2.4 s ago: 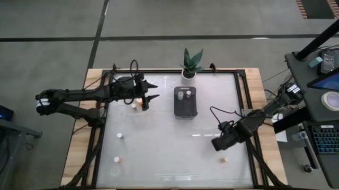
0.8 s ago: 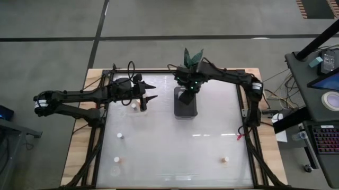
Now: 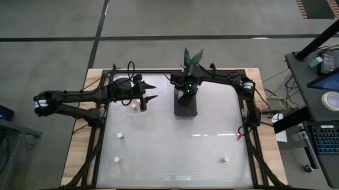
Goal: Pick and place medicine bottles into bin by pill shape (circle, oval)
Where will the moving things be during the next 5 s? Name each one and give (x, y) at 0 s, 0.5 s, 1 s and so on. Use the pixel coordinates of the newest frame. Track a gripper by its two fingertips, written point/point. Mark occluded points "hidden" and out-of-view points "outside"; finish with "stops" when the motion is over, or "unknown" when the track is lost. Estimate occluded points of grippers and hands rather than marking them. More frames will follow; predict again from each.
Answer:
robot's left gripper: (156, 88)/(157, 95) (156, 87)/(157, 95) (156, 87)/(157, 95) (156, 87)/(158, 94) (156, 87)/(158, 94) (156, 87)/(158, 94) (156, 87)/(158, 94) (156, 87)/(158, 94) (156, 87)/(158, 94) (157, 91)/(159, 98) (162, 107)/(162, 115)
robot's right gripper: (189, 100)/(191, 97) (188, 102)/(190, 99) (188, 101)/(189, 98) (187, 101)/(189, 98) (189, 104)/(191, 101) (189, 104)/(190, 101) (188, 104)/(190, 101) (188, 104)/(190, 100) (188, 102)/(190, 99) (189, 99)/(191, 95) (182, 102)/(183, 98)

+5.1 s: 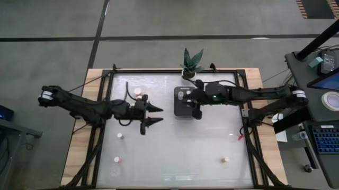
robot's left gripper: (163, 110)/(163, 118) (169, 128)/(169, 133) (147, 151)/(151, 154) (119, 151)/(126, 154) (112, 141)/(118, 144) (114, 134)/(121, 137) (116, 133)/(122, 136) (116, 133)/(122, 136) (119, 135)/(122, 136) (126, 136)/(129, 137) (142, 110)/(144, 113)
robot's right gripper: (182, 102)/(183, 98) (190, 110)/(190, 107) stops

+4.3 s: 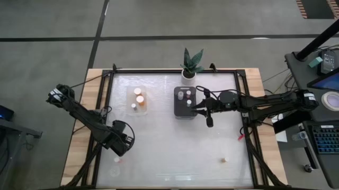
robot's left gripper: (120, 136)/(123, 137) (138, 124)/(141, 126) (139, 102)/(141, 104) (141, 102)/(143, 105) (140, 102)/(142, 105) (140, 104)/(142, 106) (140, 103)/(143, 107) (144, 99)/(148, 103) (165, 105)/(166, 112) (166, 106)/(166, 114) (167, 107)/(168, 114)
robot's right gripper: (191, 111)/(191, 108) (191, 111)/(191, 109) (191, 111)/(191, 108) (191, 111)/(191, 108) (191, 111)/(191, 108) (191, 111)/(191, 108) (191, 111)/(191, 108) (191, 111)/(191, 108) (191, 111)/(191, 109) (196, 132)/(195, 131) (217, 144)/(218, 142)

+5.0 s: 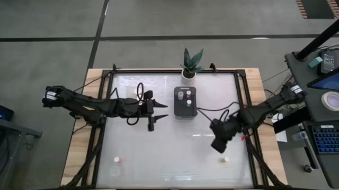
robot's left gripper: (167, 107)/(168, 114) (171, 110)/(172, 117) (171, 120)/(171, 128) (170, 120)/(170, 127) (170, 120)/(170, 128) (170, 120)/(170, 128) (170, 120)/(170, 128) (170, 117)/(170, 125) stops
robot's right gripper: (217, 144)/(218, 142) (235, 157)/(236, 155) (236, 158)/(240, 154) (229, 162)/(235, 157) (224, 162)/(231, 157) (223, 162)/(228, 158) (222, 161)/(227, 157) (222, 160)/(226, 157) (223, 159)/(226, 157) (221, 155)/(223, 153) (211, 147)/(213, 144)

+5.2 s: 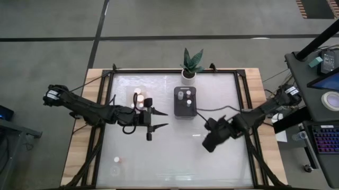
robot's left gripper: (168, 115)/(169, 123) (162, 108)/(162, 116) (158, 107)/(158, 114) (157, 106)/(157, 113) (156, 106)/(157, 113) (156, 106)/(157, 113) (156, 106)/(157, 113) (156, 106)/(157, 113) (156, 106)/(157, 113) (159, 109)/(160, 116) (155, 128)/(155, 132)
robot's right gripper: (206, 139)/(208, 137) (194, 117)/(196, 114) (186, 103)/(188, 101) (183, 98)/(184, 96) (180, 103)/(181, 100) (179, 105)/(180, 102) (179, 105)/(180, 102) (177, 103)/(179, 97) (180, 108)/(183, 102) (181, 115)/(181, 107) (185, 114)/(185, 105)

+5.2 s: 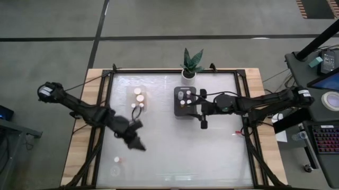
robot's left gripper: (146, 146)/(147, 149) (114, 173)/(120, 174) (112, 174)/(117, 177) (113, 167)/(117, 171) (118, 159)/(122, 163) (120, 157)/(122, 159) (130, 152)/(132, 154) (147, 136)/(149, 138) (151, 131)/(153, 133) (159, 134)/(161, 136) (158, 134)/(159, 136)

